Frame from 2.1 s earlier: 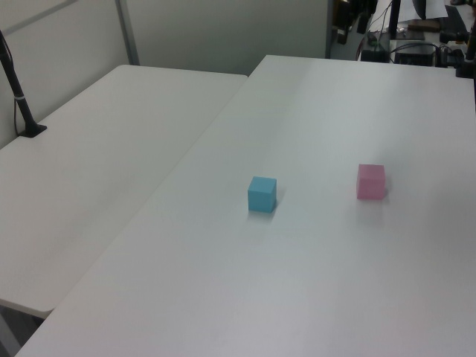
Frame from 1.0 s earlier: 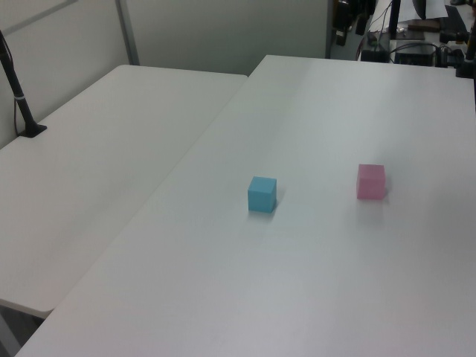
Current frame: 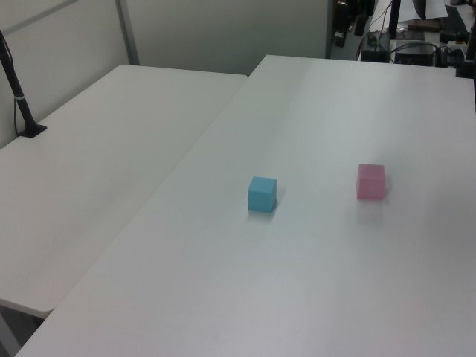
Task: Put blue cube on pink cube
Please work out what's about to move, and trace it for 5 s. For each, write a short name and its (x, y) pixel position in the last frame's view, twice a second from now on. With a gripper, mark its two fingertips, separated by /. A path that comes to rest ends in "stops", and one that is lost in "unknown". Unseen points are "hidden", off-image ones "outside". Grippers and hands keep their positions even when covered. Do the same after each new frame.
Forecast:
gripper: (358, 37)/(340, 47) (357, 38)/(342, 49) (357, 38)/(343, 49) (361, 40)/(347, 52) (348, 61)/(338, 77) (327, 89)/(318, 106) (303, 119)/(291, 131) (291, 143)/(278, 159) (283, 164)/(269, 182) (269, 170)/(254, 189) (269, 175)/(255, 195)

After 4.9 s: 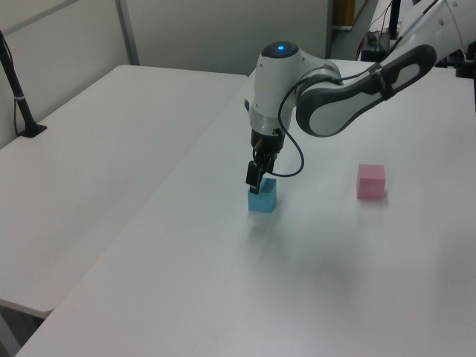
blue cube: (263, 194) (263, 190) (268, 146) (317, 109) (364, 106) (380, 114) (375, 129) (376, 139) (375, 154) (374, 157) (374, 160)
gripper: (268, 172)/(254, 192) (268, 185)/(258, 202) (273, 141)/(262, 152) (320, 98)/(312, 111) (366, 96)/(363, 109) (384, 106)/(388, 118) (373, 122)/(377, 135) (377, 132)/(377, 144) (375, 147)/(374, 159) (374, 149)/(373, 162) (374, 144)/(373, 162)

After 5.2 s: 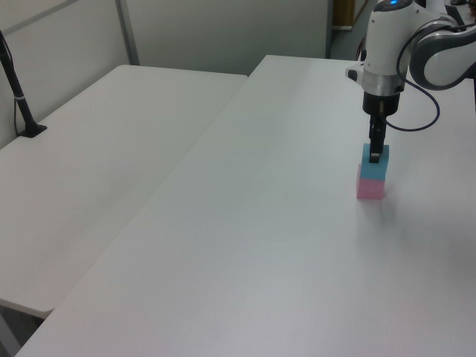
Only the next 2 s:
gripper: (374, 143)/(374, 162) (379, 102)/(373, 120) (375, 31)/(363, 44) (364, 20)/(351, 31) (361, 17)/(347, 28)

